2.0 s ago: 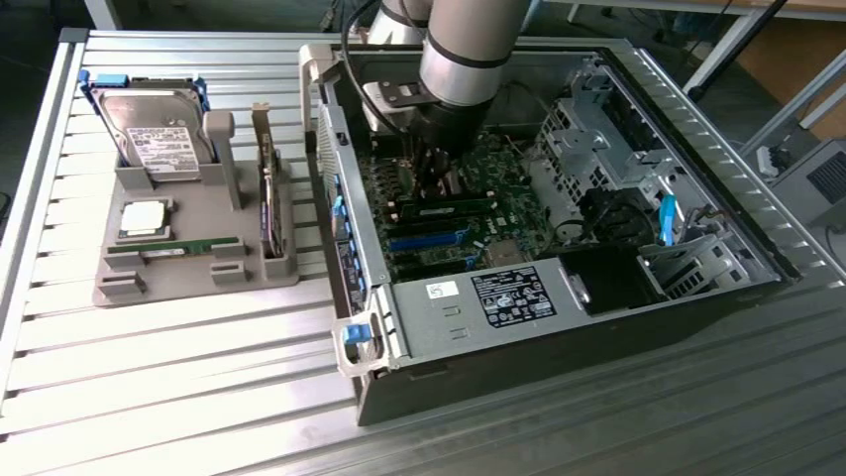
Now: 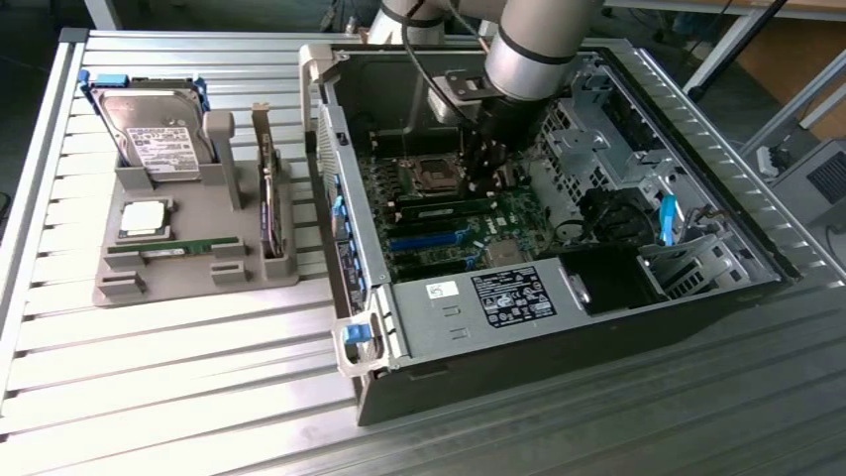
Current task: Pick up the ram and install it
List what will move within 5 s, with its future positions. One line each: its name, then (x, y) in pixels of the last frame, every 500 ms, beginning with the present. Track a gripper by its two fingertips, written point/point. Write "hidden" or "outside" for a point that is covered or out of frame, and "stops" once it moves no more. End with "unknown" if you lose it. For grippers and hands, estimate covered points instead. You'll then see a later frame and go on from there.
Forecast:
gripper: (468, 195)/(468, 195) (484, 189)/(484, 189) (492, 180)/(492, 180) (500, 161)/(500, 161) (508, 149)/(508, 149) stops

